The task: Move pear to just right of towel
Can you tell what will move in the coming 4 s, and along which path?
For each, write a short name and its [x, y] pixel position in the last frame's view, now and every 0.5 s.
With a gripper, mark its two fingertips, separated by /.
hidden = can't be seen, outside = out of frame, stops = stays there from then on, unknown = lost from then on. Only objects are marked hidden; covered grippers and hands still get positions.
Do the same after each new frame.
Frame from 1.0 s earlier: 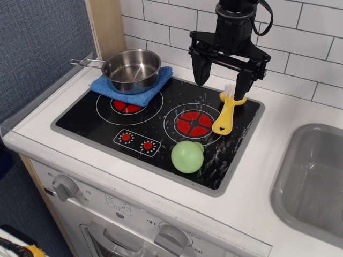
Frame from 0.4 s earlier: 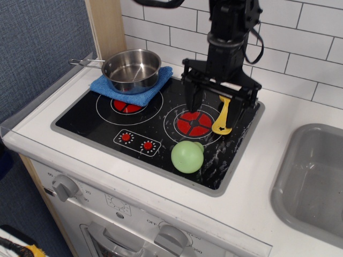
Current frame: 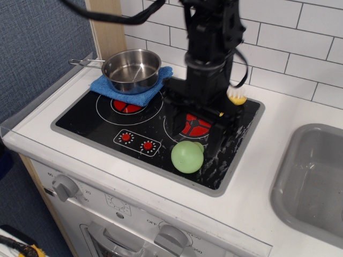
green toy pear: [188, 156] [188, 156] [188, 156] [186, 132] [181, 89] [183, 88] [184, 92] stops
black robot gripper: [174, 137]/[211, 155] [165, 151]/[202, 170] [166, 157]/[203, 177] [165, 132]/[200, 148] [161, 93]/[197, 103] [165, 92]/[198, 101] [167, 96]/[198, 104] [163, 96]/[197, 106] [165, 78]/[199, 88]

